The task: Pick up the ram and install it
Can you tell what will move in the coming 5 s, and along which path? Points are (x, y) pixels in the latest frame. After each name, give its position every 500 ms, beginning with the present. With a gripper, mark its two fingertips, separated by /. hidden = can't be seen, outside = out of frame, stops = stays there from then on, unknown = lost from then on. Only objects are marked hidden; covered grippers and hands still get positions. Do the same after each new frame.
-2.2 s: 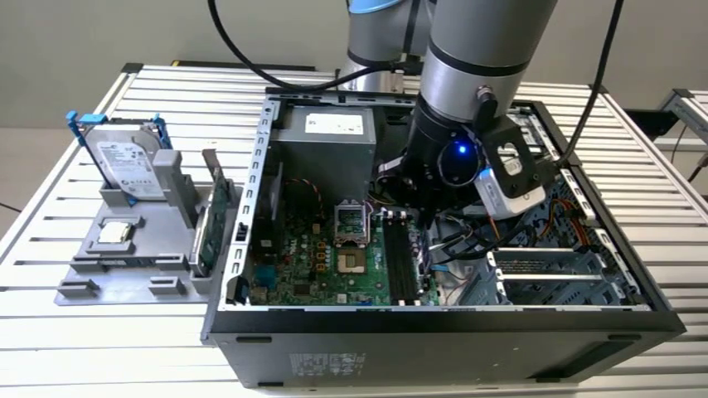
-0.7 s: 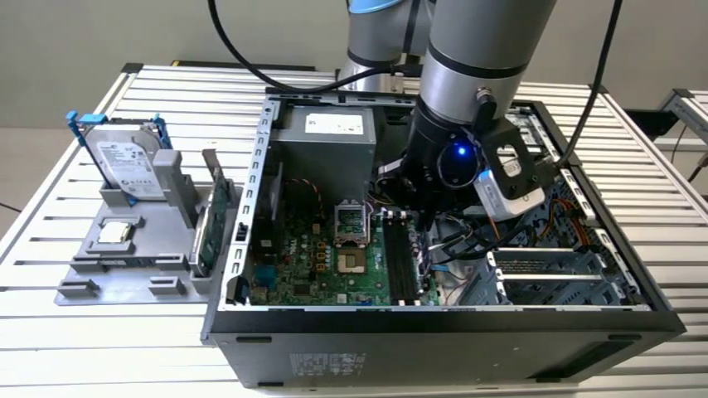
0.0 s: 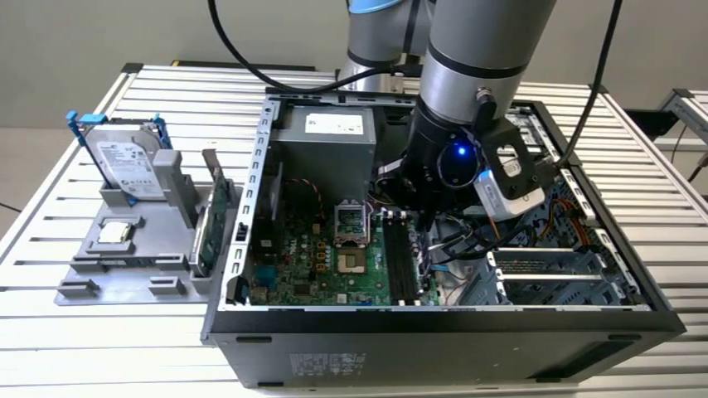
RAM stick: (425, 241) (423, 243) (422, 246) (420, 250) (419, 252) (418, 254) (417, 256) stops
gripper: (423, 225)/(423, 225) (422, 226)/(422, 226) (421, 230)/(421, 230) (420, 234)/(420, 234) (418, 238)/(418, 238) (417, 240)/(417, 240) (416, 243)/(416, 243) stops

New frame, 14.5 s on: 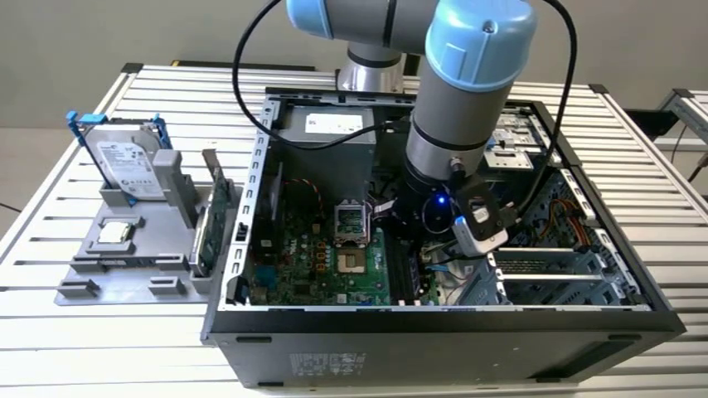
gripper: (413, 250)/(413, 250) (413, 250)/(413, 250) (445, 246)/(384, 245) (445, 246)/(384, 245) (447, 243)/(385, 241) (450, 237)/(387, 236) (452, 233)/(388, 232) (453, 231)/(389, 230) (419, 237)/(419, 237) stops

